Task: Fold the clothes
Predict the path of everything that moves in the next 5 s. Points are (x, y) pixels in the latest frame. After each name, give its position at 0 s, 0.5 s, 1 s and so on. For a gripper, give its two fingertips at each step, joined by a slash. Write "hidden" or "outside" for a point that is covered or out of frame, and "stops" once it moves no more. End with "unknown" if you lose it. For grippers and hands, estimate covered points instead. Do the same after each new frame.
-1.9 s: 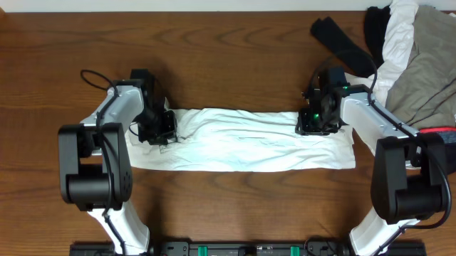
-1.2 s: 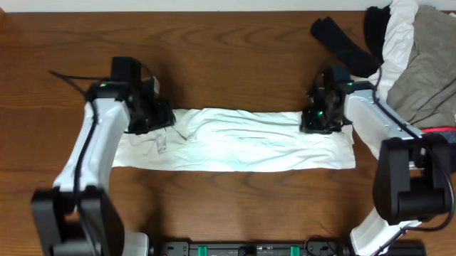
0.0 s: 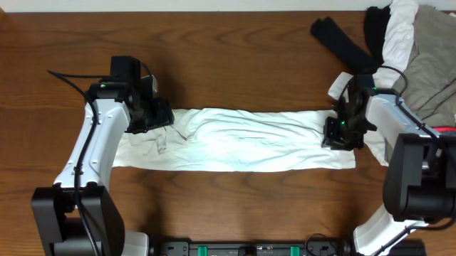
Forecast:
white t-shirt: (234, 140) (234, 140) (234, 140) (234, 140) (234, 140) (234, 140) (234, 140) (234, 140) (234, 140) (238, 141) (255, 140)
robot's left gripper: (153, 122)/(173, 117) (153, 122)/(173, 117) (153, 124)/(173, 119) (153, 125)/(173, 120) (153, 126)/(173, 121) (153, 126)/(173, 121) (153, 126)/(173, 122) (153, 126)/(173, 122) (153, 126)/(173, 122) (153, 127)/(173, 123) (143, 126)/(165, 119)
robot's right gripper: (324, 144)/(331, 146) (346, 128)/(356, 132) (342, 139)/(352, 142) (339, 138)/(351, 142) (340, 129)/(351, 135) (340, 129)/(352, 135) (335, 130)/(348, 136) (336, 135)/(343, 138) (334, 136)/(334, 136) (352, 132)/(352, 132) (368, 126)/(368, 126)

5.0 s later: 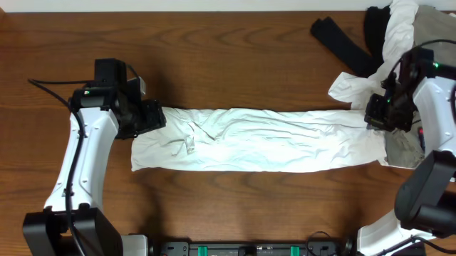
white t-shirt: (255, 140) (234, 140) (222, 140) stops
robot's left gripper: (143, 126)/(165, 119) (143, 126)/(165, 120) (143, 128)/(165, 122) (143, 129)/(165, 122) (143, 129)/(165, 122) (143, 128)/(165, 122) (143, 128)/(165, 122) (143, 128)/(165, 122) (141, 129)/(167, 121) (124, 131)/(150, 121) (132, 135)/(158, 127)
robot's right gripper: (368, 126)/(368, 126) (309, 123)/(309, 123) (266, 123)/(266, 123) (250, 125)/(255, 126) (250, 127)/(259, 127) (266, 123)/(277, 122) (262, 133)/(273, 133) (241, 147)/(251, 146) (245, 146)/(254, 145) (280, 136)/(290, 136) (283, 134)/(293, 134)

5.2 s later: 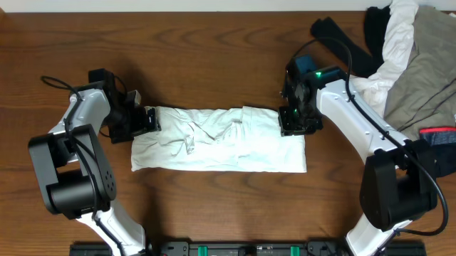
white t-shirt: (220, 140) (220, 140) (220, 140) (220, 140) (220, 140) (220, 140) (220, 140) (220, 140) (198, 140) (177, 139) (177, 139)
robot's left gripper: (134, 135)/(160, 128) (132, 134)/(156, 127) (123, 131)/(149, 123) (129, 133)/(155, 124) (127, 133)/(149, 121) (128, 131)/(150, 118) (141, 132)/(162, 121) (151, 137)/(160, 132) (126, 139)/(131, 136) (98, 121)/(102, 119) (91, 126)/(111, 117)
robot's right gripper: (282, 134)/(293, 133) (282, 134)/(293, 133) (282, 133)/(293, 133) (282, 133)/(293, 133) (282, 133)/(293, 133) (282, 133)/(293, 133) (282, 133)/(293, 133) (282, 133)/(293, 132) (288, 128)/(299, 128) (305, 121)/(317, 122) (306, 121)/(318, 123)

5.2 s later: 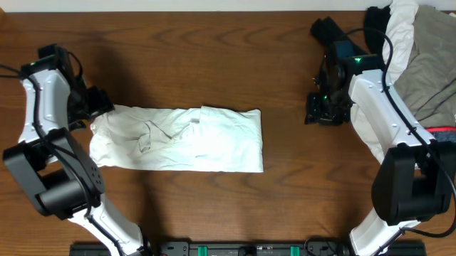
white t-shirt: (177, 139) (177, 139) (177, 139) (178, 139) (163, 137) (152, 135) (174, 137) (191, 142) (201, 148) stops
robot's left gripper: (86, 124)/(110, 112) (85, 125)/(107, 112) (95, 128)/(115, 118) (109, 134)/(113, 132) (95, 125)/(95, 125) (104, 113)/(105, 112) (164, 111)/(165, 111) (195, 121)/(196, 121) (209, 131)/(210, 131) (200, 127)/(201, 127) (198, 123)/(199, 123)
robot's right gripper: (307, 122)/(318, 123) (307, 123)/(319, 125) (307, 123)/(319, 125) (307, 122)/(318, 124) (307, 123)/(319, 124) (307, 123)/(319, 125) (307, 123)/(319, 125) (307, 123)/(319, 125) (307, 126)/(320, 128) (282, 139)/(294, 139) (254, 156)/(266, 156)

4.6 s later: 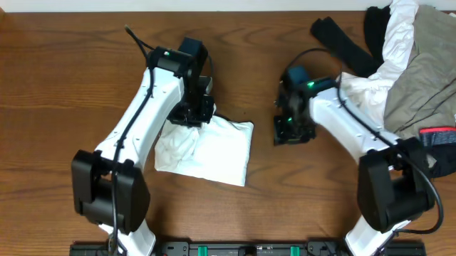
white t-shirt: (203, 149) (203, 149) (204, 149) (205, 149) (203, 150) (203, 150) (203, 150) (203, 150) (206, 149) (215, 148) (220, 148)
robot's left gripper: (200, 125)/(200, 125) (197, 124)/(198, 125) (199, 130)/(200, 130) (208, 130)/(210, 131) (211, 131)/(218, 132) (186, 121)/(194, 123) (165, 116)/(173, 117) (165, 116)/(173, 117) (165, 116)/(173, 117) (164, 119)/(172, 119) (187, 112)/(195, 113)
robot's right gripper: (274, 143)/(286, 142) (251, 157)/(263, 156) (247, 152)/(259, 152) (243, 155)/(255, 155) (243, 155)/(255, 155) (253, 151)/(267, 151) (225, 142)/(240, 141) (220, 149)/(220, 149) (240, 137)/(240, 137) (257, 151)/(261, 151) (263, 150)/(267, 149)

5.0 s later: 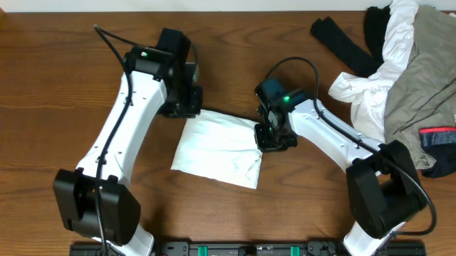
white t-shirt: (220, 148) (220, 149) (220, 149) (220, 149) (220, 150) (221, 152) (224, 155) (224, 160) stops
robot's left gripper: (187, 112)/(195, 113) (203, 107)/(210, 109) (210, 117)/(216, 119) (210, 121)/(216, 123) (210, 121)/(216, 123) (209, 122)/(217, 125) (207, 124)/(218, 127) (200, 142)/(213, 145) (200, 167)/(207, 168) (200, 138)/(213, 141) (195, 137)/(215, 145)
robot's right gripper: (263, 150)/(267, 149) (253, 148)/(262, 145) (237, 172)/(248, 159) (244, 166)/(249, 159) (247, 181)/(247, 181) (251, 187)/(251, 187) (253, 185)/(256, 181) (258, 174)/(267, 166) (259, 145)/(271, 140) (259, 137)/(273, 131) (250, 152)/(261, 147)

